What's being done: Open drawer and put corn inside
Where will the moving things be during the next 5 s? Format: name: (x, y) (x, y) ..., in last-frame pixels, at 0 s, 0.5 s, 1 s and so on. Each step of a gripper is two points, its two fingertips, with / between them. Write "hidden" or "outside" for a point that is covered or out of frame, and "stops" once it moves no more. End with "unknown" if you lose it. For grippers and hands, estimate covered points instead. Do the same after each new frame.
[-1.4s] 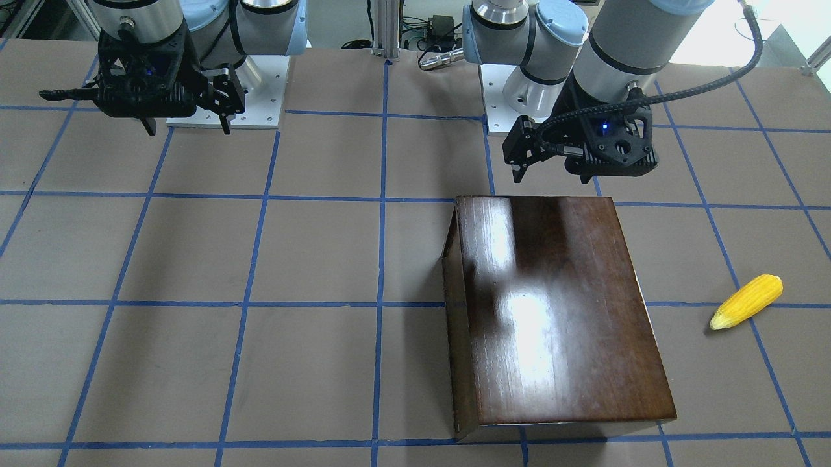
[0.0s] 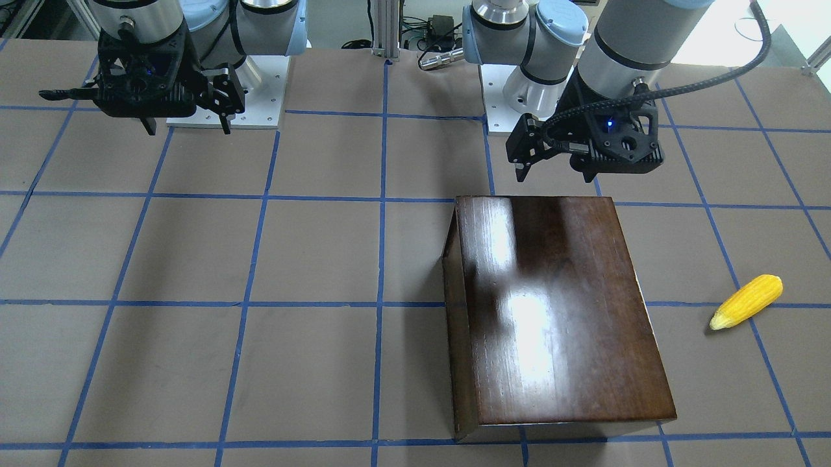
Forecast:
robot's left gripper: (582, 179)/(521, 178) (601, 181)/(541, 183) (668, 190)/(610, 192) (746, 195)/(692, 197) (769, 222)/(719, 220) (748, 271)/(702, 269) (713, 295)/(675, 290) (693, 305)/(660, 298) (678, 308)/(645, 299) (666, 311)/(634, 302) (658, 316)/(627, 307)

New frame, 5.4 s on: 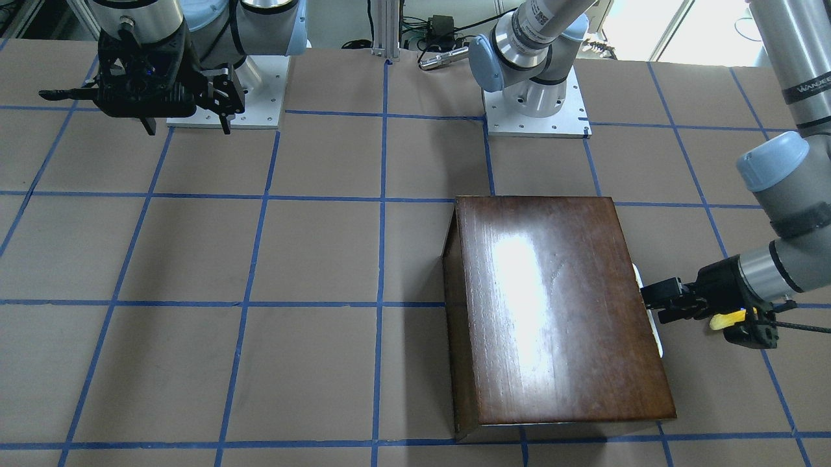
wooden drawer with pale interior: (571, 313) (577, 313) (590, 313) (608, 313) (624, 313) (639, 313) stops
robot's left gripper: (656, 318)/(625, 310) (660, 318)/(629, 311) (671, 316)/(641, 310) (688, 311)/(660, 306) (705, 306)/(679, 303) (716, 303)/(691, 300) (720, 302)/(695, 299) (726, 300)/(700, 297) (764, 280)/(729, 277) (801, 273)/(757, 274) (800, 292)/(754, 289)

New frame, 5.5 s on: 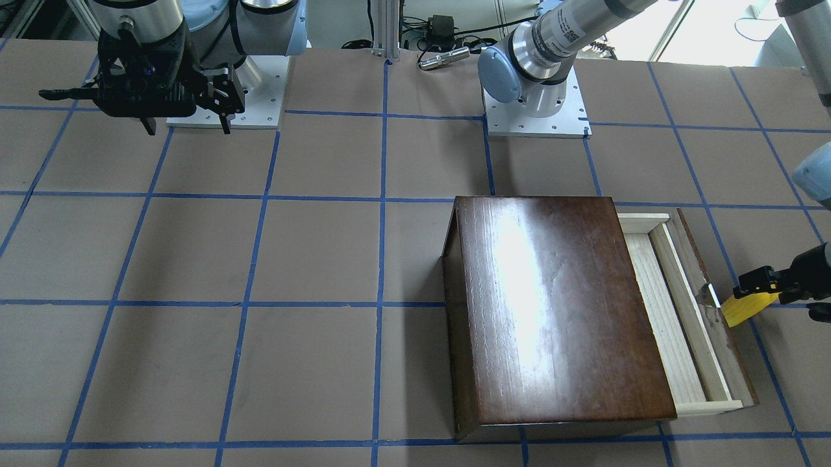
yellow corn cob: (747, 301) (750, 300) (754, 300) (757, 298) (760, 296) (761, 294) (780, 280) (800, 266) (768, 269) (733, 277) (703, 287)
robot's left gripper: (778, 300)/(736, 295) (767, 308)/(727, 303) (764, 312)/(723, 307) (762, 312)/(725, 308) (746, 312)/(740, 311) (746, 312)/(744, 312) (754, 309)/(753, 309) (778, 289)/(777, 289) (754, 289)/(753, 289) (691, 305)/(690, 305) (689, 308)/(671, 308)

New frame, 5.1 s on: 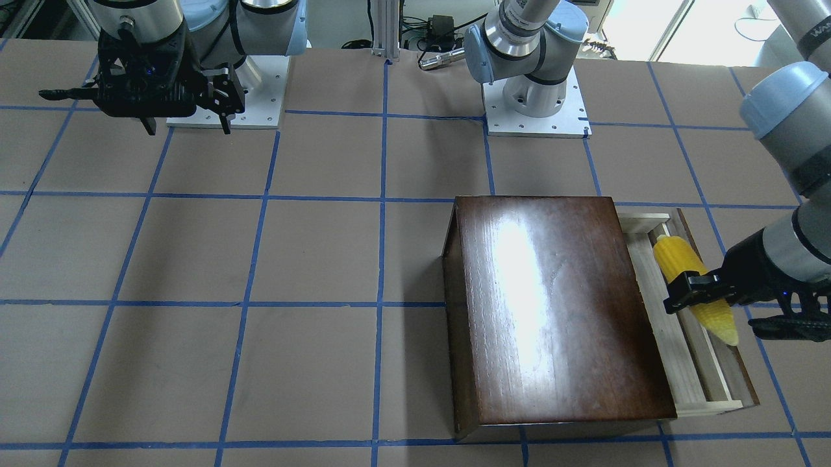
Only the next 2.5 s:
yellow corn cob: (695, 289) (688, 305) (682, 321) (679, 330) stops
robot's left gripper: (696, 308)/(668, 308) (715, 302)/(662, 301) (701, 262)/(644, 260) (650, 208)/(588, 206) (598, 188)/(535, 185) (595, 183)/(531, 180)

